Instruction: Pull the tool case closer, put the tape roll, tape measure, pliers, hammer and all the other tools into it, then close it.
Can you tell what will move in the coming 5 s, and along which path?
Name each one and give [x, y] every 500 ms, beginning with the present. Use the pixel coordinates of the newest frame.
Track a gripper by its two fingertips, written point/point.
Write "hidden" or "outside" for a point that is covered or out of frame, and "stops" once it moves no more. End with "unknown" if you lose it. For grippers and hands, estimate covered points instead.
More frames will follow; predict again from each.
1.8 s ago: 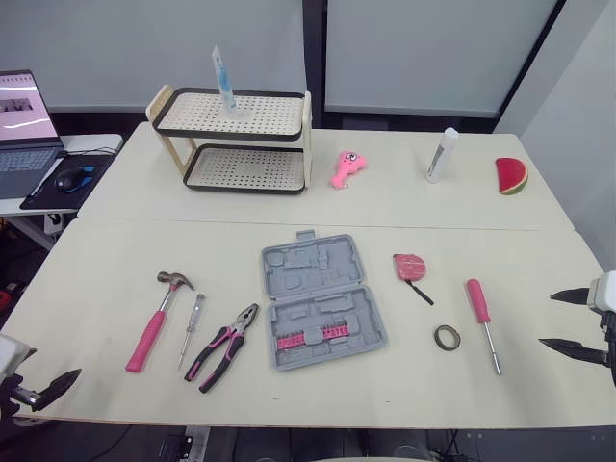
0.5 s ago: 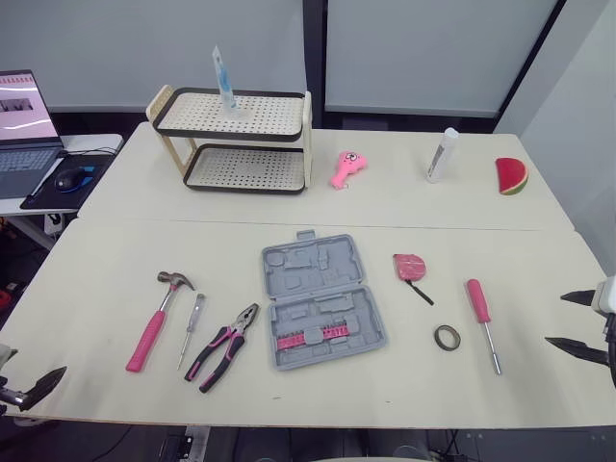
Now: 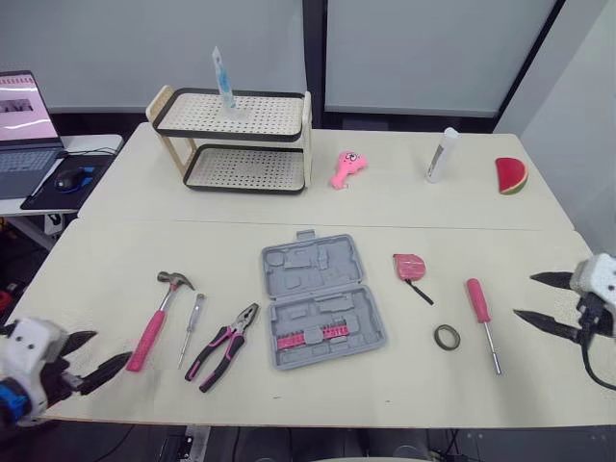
grey tool case: [321, 301] [321, 301] [321, 301] [321, 301] [321, 301] [329, 312] [334, 331] [337, 348] [340, 361] [339, 367] [339, 369]
left gripper: [97, 332]/[133, 352] [224, 301]/[227, 305] [257, 299]/[259, 303] [267, 297]/[267, 301] [276, 295]/[274, 299] [283, 305]/[281, 308] [286, 322]/[284, 326] [289, 336]/[287, 339] [291, 348]/[289, 351] [290, 354]/[287, 358] [289, 357]/[286, 360]
right gripper: [529, 277]/[513, 310] [443, 279]/[442, 284] [398, 281]/[397, 285] [381, 280]/[381, 284] [367, 281]/[367, 284] [371, 295]/[372, 298] [378, 318]/[379, 321] [385, 337]/[385, 340] [389, 350]/[390, 353] [389, 358]/[390, 361] [388, 360]/[389, 362]

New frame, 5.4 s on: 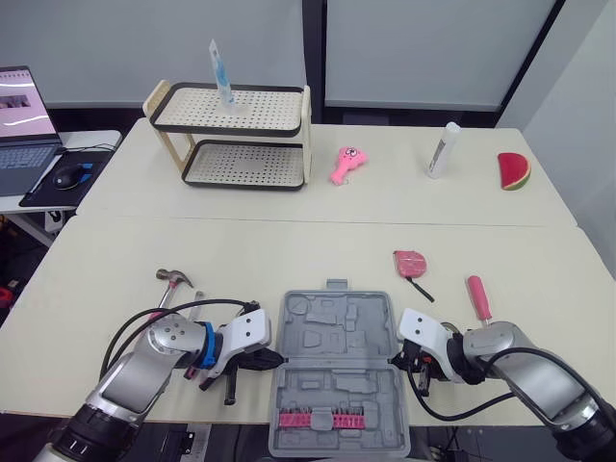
black tape roll: [448, 337] hidden [448, 337] [448, 337] [448, 337] [448, 337] [448, 337] [440, 328] [380, 314] [305, 302] [299, 302]
left gripper: [288, 358]/[286, 362] [249, 342]/[252, 347] [134, 325]/[150, 338] [80, 362]/[114, 382] [124, 346]/[150, 378] [248, 321]/[250, 377] [284, 318]/[276, 383] [266, 307]/[262, 367] [243, 299]/[244, 351] [231, 297]/[233, 348] [234, 296]/[236, 348]
right gripper: [388, 359]/[389, 362] [428, 349]/[428, 352] [508, 329]/[504, 338] [551, 337]/[532, 369] [545, 335]/[524, 376] [477, 330]/[460, 359] [450, 336]/[442, 350] [436, 331]/[433, 338] [377, 316]/[375, 322] [306, 303]/[303, 309] [300, 304]/[297, 310]

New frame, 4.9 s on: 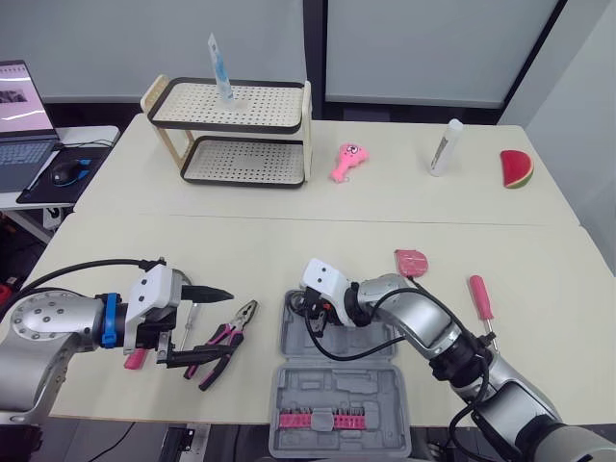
left gripper: [234, 296]/[236, 348] [237, 295]/[238, 346] [236, 295]/[238, 346] [236, 295]/[238, 346] [236, 295]/[237, 347] [225, 290]/[231, 339] [99, 309]/[130, 333] [78, 352]/[112, 371] [150, 331]/[172, 363] [222, 311]/[232, 355] [294, 290]/[293, 346]
right gripper: [300, 304]/[297, 310] [298, 305]/[295, 311] [291, 301]/[289, 313] [288, 304]/[288, 308] [289, 303]/[289, 307] [281, 287]/[280, 294] [431, 284]/[429, 291] [555, 323]/[536, 346] [509, 310]/[492, 326] [463, 296]/[448, 307] [417, 283]/[403, 288]

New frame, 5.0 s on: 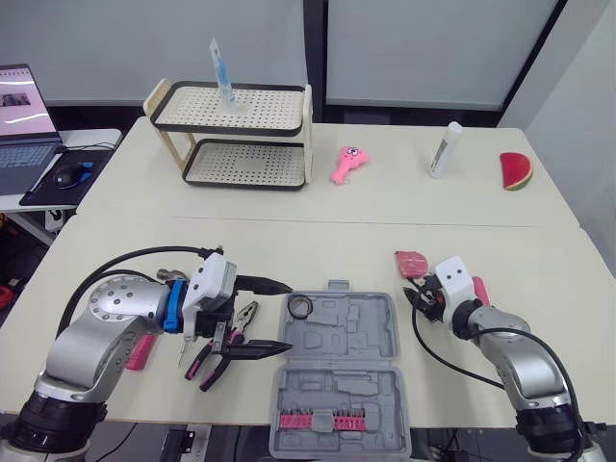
pink tape measure: [411, 267] [411, 267] [421, 297] [434, 334] [446, 372] [447, 388] [449, 394] [449, 395] [449, 395] [449, 393] [446, 378]
left gripper: [294, 290]/[293, 346] [306, 290]/[307, 346] [313, 305]/[310, 363] [318, 323]/[309, 383] [322, 342]/[309, 404] [326, 350]/[312, 411] [325, 354]/[311, 413] [320, 370]/[299, 437] [325, 369]/[301, 439] [330, 363]/[307, 434] [327, 348]/[308, 416]
right gripper: [417, 283]/[403, 288] [413, 280]/[406, 284] [422, 312]/[417, 316] [434, 352]/[429, 356] [446, 393]/[440, 397] [446, 411]/[440, 414] [464, 420]/[450, 438] [464, 378]/[461, 426] [456, 367]/[458, 421] [449, 368]/[450, 416] [443, 357]/[441, 399]

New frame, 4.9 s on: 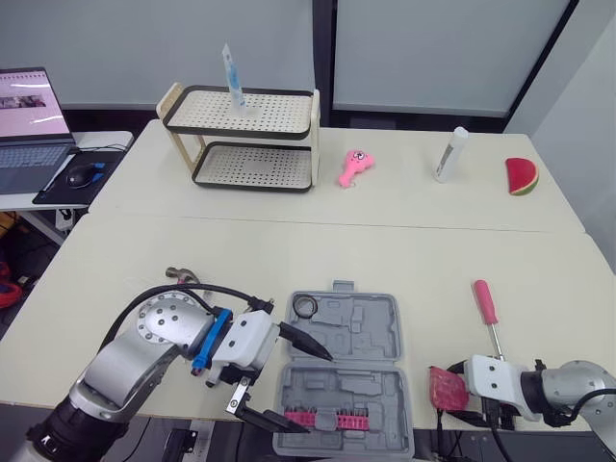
pink tape measure: [449, 390] [435, 330] [387, 316] [382, 317] [378, 314] stops
left gripper: [333, 360]/[311, 431] [302, 301]/[297, 357] [298, 295]/[298, 349] [304, 299]/[303, 354] [304, 302]/[303, 357] [304, 303]/[303, 358] [304, 301]/[303, 355] [304, 299]/[303, 353] [294, 292]/[295, 343] [267, 278]/[276, 323] [176, 284]/[201, 311]
right gripper: [446, 370]/[444, 411] [431, 309]/[430, 349] [384, 301]/[384, 331] [379, 303]/[380, 331] [377, 299]/[378, 327] [377, 297]/[379, 324] [376, 299]/[377, 320] [376, 300]/[376, 317] [376, 297]/[376, 310] [378, 287]/[378, 300] [464, 290]/[459, 301]

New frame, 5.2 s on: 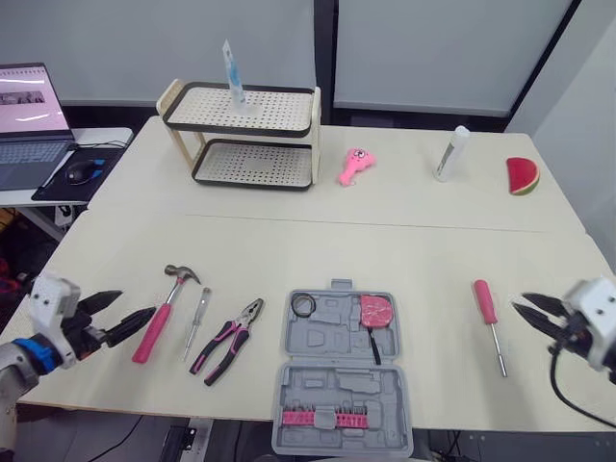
pink and black pliers: [224, 346] [224, 346] [224, 346] [224, 346] [224, 346] [224, 346] [230, 342] [277, 327] [323, 312] [336, 318] [333, 320]
left gripper: [122, 292]/[156, 308] [82, 349]/[121, 355] [129, 344]/[165, 361] [177, 338]/[208, 367] [220, 317]/[253, 339] [229, 330]/[256, 345] [232, 324]/[251, 334] [283, 311]/[294, 329] [334, 297]/[336, 323] [347, 305]/[347, 330] [345, 307]/[345, 332]
right gripper: [521, 295]/[512, 304] [566, 349]/[544, 365] [491, 321]/[479, 358] [416, 294]/[415, 350] [398, 302]/[398, 359] [394, 303]/[395, 361] [394, 304]/[395, 361] [404, 306]/[399, 362] [414, 308]/[403, 363] [368, 297]/[357, 339] [356, 302]/[350, 333]

